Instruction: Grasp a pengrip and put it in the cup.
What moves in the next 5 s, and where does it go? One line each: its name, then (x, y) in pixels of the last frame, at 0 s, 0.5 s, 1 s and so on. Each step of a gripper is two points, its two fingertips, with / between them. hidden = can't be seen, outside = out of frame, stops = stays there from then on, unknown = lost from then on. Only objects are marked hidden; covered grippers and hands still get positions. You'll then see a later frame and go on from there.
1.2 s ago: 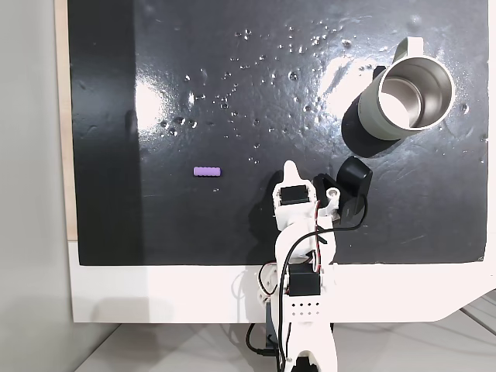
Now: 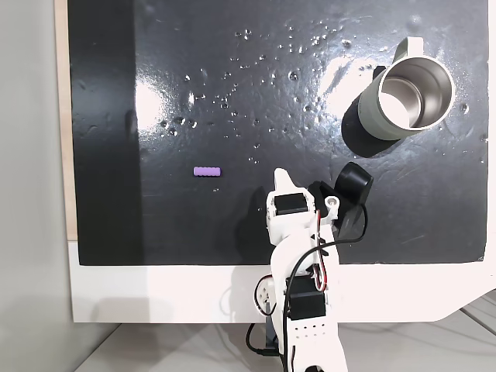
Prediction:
gripper: (276, 169)/(276, 169) (236, 183)/(237, 183) (217, 183)/(249, 186) (209, 171)/(241, 174) (206, 172)/(235, 174) (206, 175)/(228, 176) (207, 175)/(208, 175) (229, 163)/(230, 163) (289, 142)/(290, 142) (361, 133)/(362, 133) (423, 95)/(424, 95)

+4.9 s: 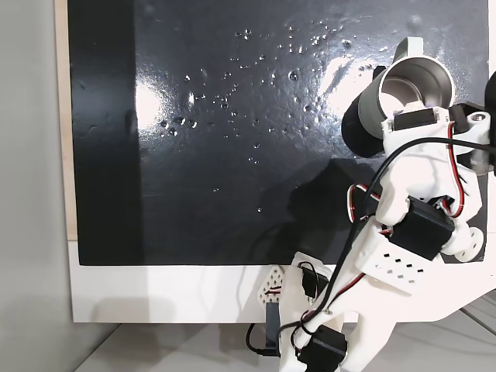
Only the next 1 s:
gripper: (411, 104)/(412, 103) (429, 83)/(430, 83) (430, 79)/(440, 76)

